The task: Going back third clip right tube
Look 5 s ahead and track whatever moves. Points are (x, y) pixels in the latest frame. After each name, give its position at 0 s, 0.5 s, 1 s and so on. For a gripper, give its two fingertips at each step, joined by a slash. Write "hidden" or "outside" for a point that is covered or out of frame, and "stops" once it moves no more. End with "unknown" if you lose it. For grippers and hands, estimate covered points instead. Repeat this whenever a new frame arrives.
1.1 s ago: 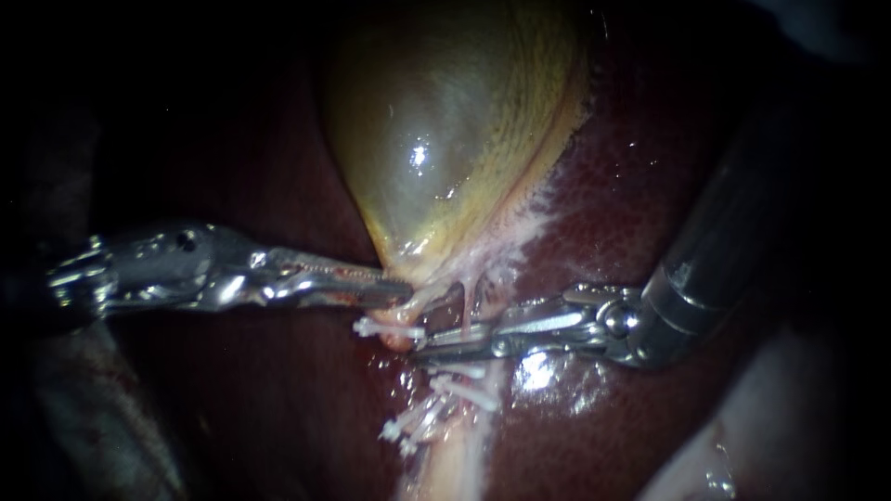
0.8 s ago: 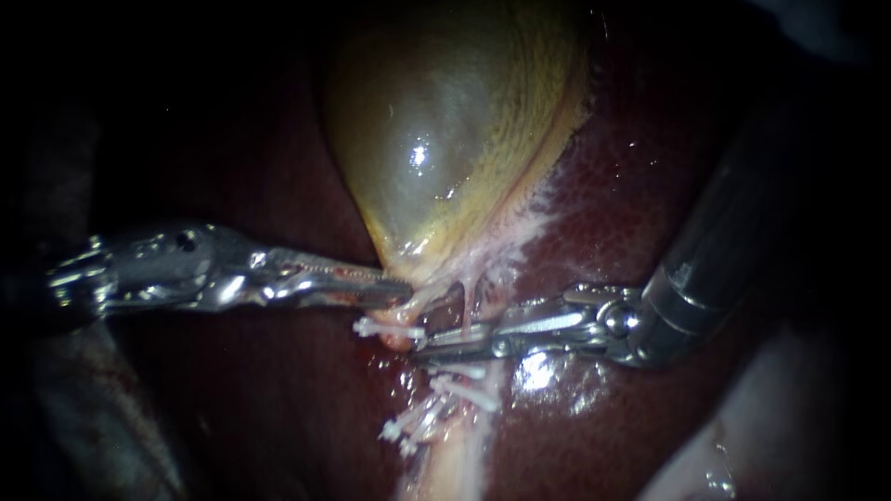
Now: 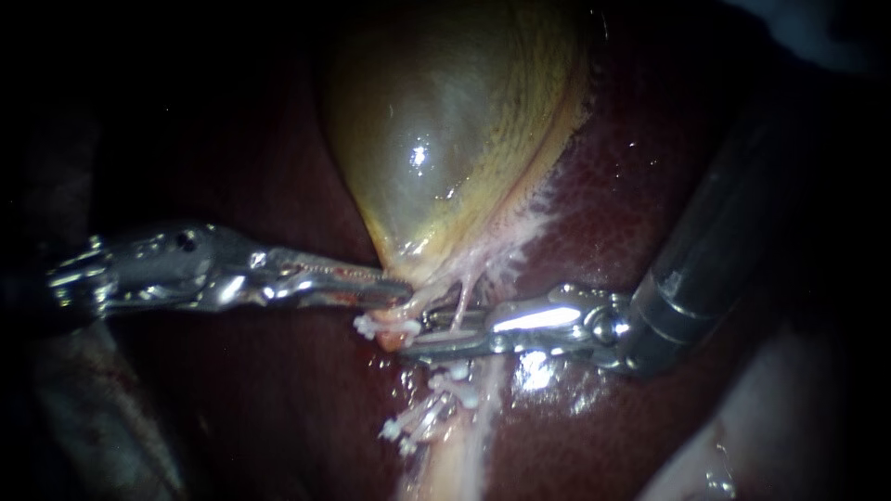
white surgical clip: (443, 337) (445, 338) (459, 341) (464, 342) (455, 347) (456, 337) stops
right gripper: (400, 354)/(409, 338) (402, 355)/(411, 340) (416, 358)/(425, 341) (420, 362)/(427, 341) (416, 367)/(427, 320) (416, 378)/(430, 313) (422, 375)/(435, 311) (442, 366)/(453, 305) (478, 355)/(491, 292) (525, 341)/(533, 273) (549, 334)/(552, 264)

